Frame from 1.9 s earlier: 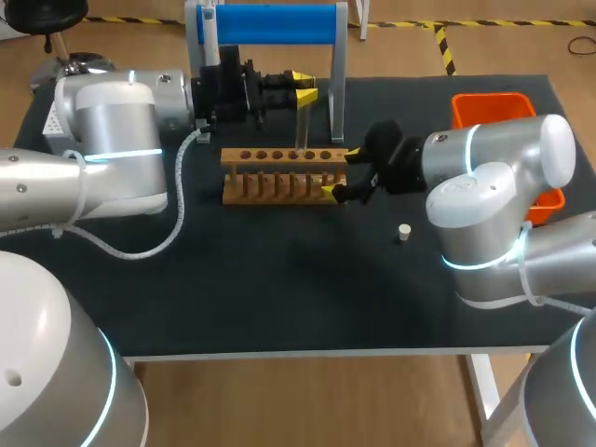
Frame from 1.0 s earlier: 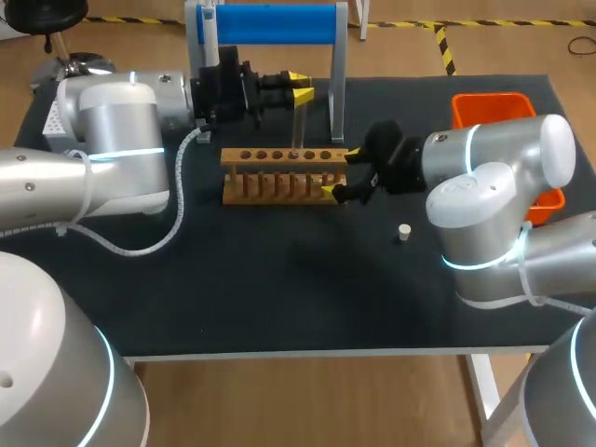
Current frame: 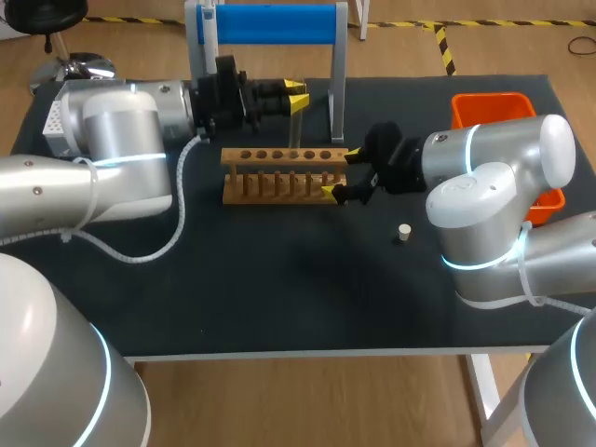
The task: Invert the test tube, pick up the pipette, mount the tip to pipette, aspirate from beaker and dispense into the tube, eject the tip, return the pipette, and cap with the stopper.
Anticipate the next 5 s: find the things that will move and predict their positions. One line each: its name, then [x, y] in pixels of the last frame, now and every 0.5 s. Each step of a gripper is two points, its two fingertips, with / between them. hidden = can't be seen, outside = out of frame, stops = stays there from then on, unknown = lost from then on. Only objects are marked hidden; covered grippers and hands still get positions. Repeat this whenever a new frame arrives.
clear glass test tube: [296, 121] [295, 126] [294, 129] [292, 133] [292, 138] [293, 142] stops
robot's left gripper: [306, 88]/[309, 95] [305, 94]/[307, 100] [302, 99]/[305, 105] [300, 103]/[302, 110] [299, 108]/[302, 114] [299, 113]/[302, 119] [297, 106]/[307, 130] [244, 113]/[257, 136] [230, 113]/[243, 136] [133, 108]/[158, 126] [49, 127]/[85, 136]

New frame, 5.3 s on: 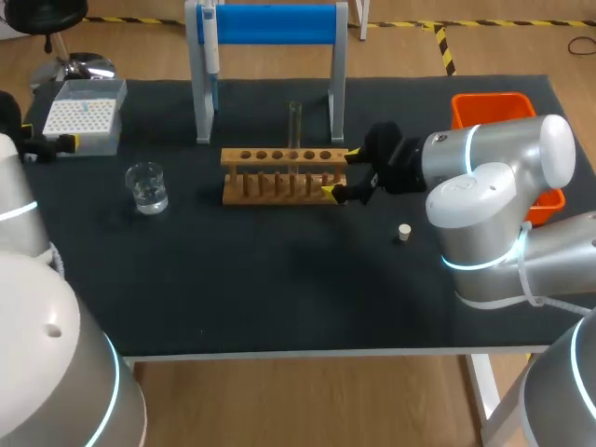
robot's left gripper: [34, 129]/[75, 137] [33, 129]/[78, 135] [36, 124]/[80, 128] [51, 112]/[94, 115] [64, 108]/[91, 109] [69, 103]/[92, 105] [73, 101]/[92, 102] [74, 101]/[91, 101] [76, 102]/[92, 102] stops

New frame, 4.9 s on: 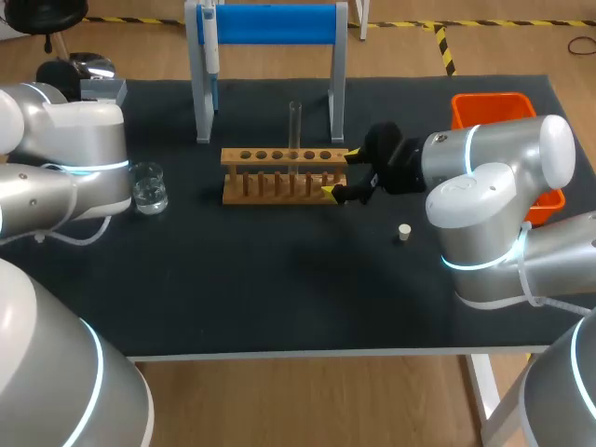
blue pipette tip: hidden hidden hidden hidden hidden hidden hidden hidden [101, 80] [136, 85] [183, 101]
robot's left gripper: [79, 103]/[92, 104] [82, 103]/[90, 104] [83, 103]/[89, 103] [84, 103]/[88, 103] [84, 101]/[87, 101] [81, 89]/[84, 89] [77, 70]/[80, 70] [112, 61]/[115, 63] [95, 66]/[98, 68] [137, 70]/[139, 72] [197, 91]/[199, 93]

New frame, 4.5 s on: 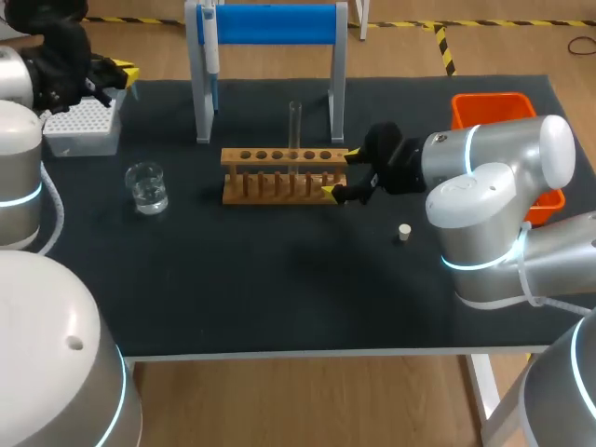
blue pipette tip: [133, 84] [180, 100] [227, 116] [264, 126] [287, 127] [298, 127] [299, 127] [300, 127] stops
robot's left gripper: [134, 68]/[136, 70] [193, 89]/[195, 92] [240, 104]/[241, 106] [280, 108]/[281, 111] [300, 109]/[301, 112] [309, 106]/[310, 109] [310, 106]/[311, 109] [311, 107]/[312, 109] stops

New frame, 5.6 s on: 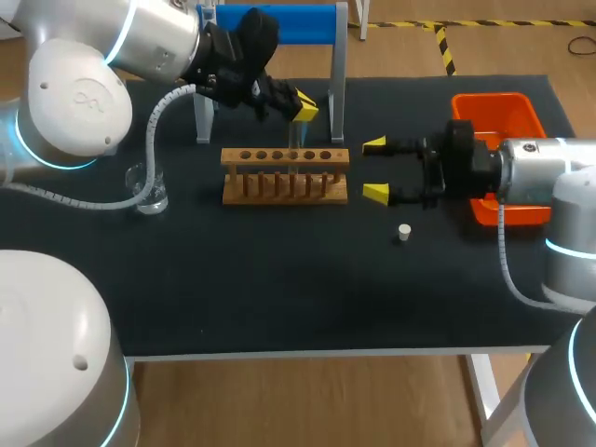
blue pipette tip: [304, 129] [304, 129] [304, 129] [304, 129] [304, 129] [304, 129] [304, 129] [304, 129] [314, 132] [353, 148] [410, 169]
robot's left gripper: [315, 109]/[316, 112] [315, 109]/[316, 112] [315, 109]/[316, 112] [315, 109]/[316, 112] [315, 109]/[316, 112] [315, 109]/[316, 112] [315, 109]/[316, 112] [315, 110]/[316, 112] [312, 103]/[319, 119] [308, 94]/[323, 128] [308, 94]/[323, 128]
robot's right gripper: [360, 187]/[359, 151] [346, 175]/[343, 143] [331, 164]/[330, 136] [318, 152]/[316, 125] [306, 142]/[302, 119] [298, 140]/[296, 121] [292, 139]/[290, 121] [291, 131]/[290, 129] [297, 134]/[297, 132] [336, 154]/[335, 151] [400, 176]/[399, 174]

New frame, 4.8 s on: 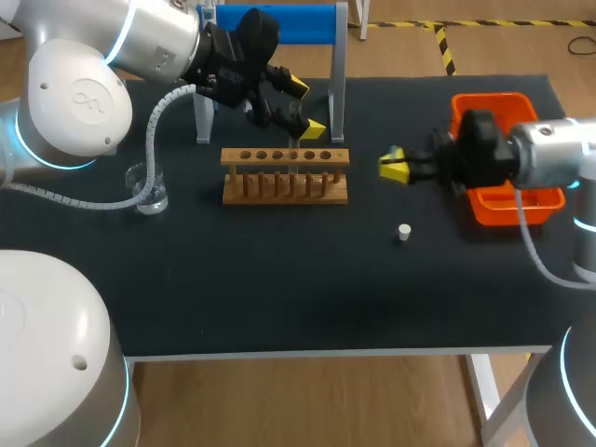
blue pipette tip: [389, 162] [441, 180] [444, 182] stops
robot's left gripper: [308, 94]/[323, 128] [308, 94]/[323, 128] [308, 94]/[323, 128] [308, 94]/[323, 128] [260, 84]/[283, 112] [192, 71]/[223, 94] [164, 68]/[206, 83] [165, 62]/[210, 67] [174, 58]/[218, 60] [181, 42]/[224, 49] [189, 44]/[234, 46]
robot's right gripper: [375, 168]/[374, 166] [427, 185]/[427, 183] [433, 192]/[432, 189] stops

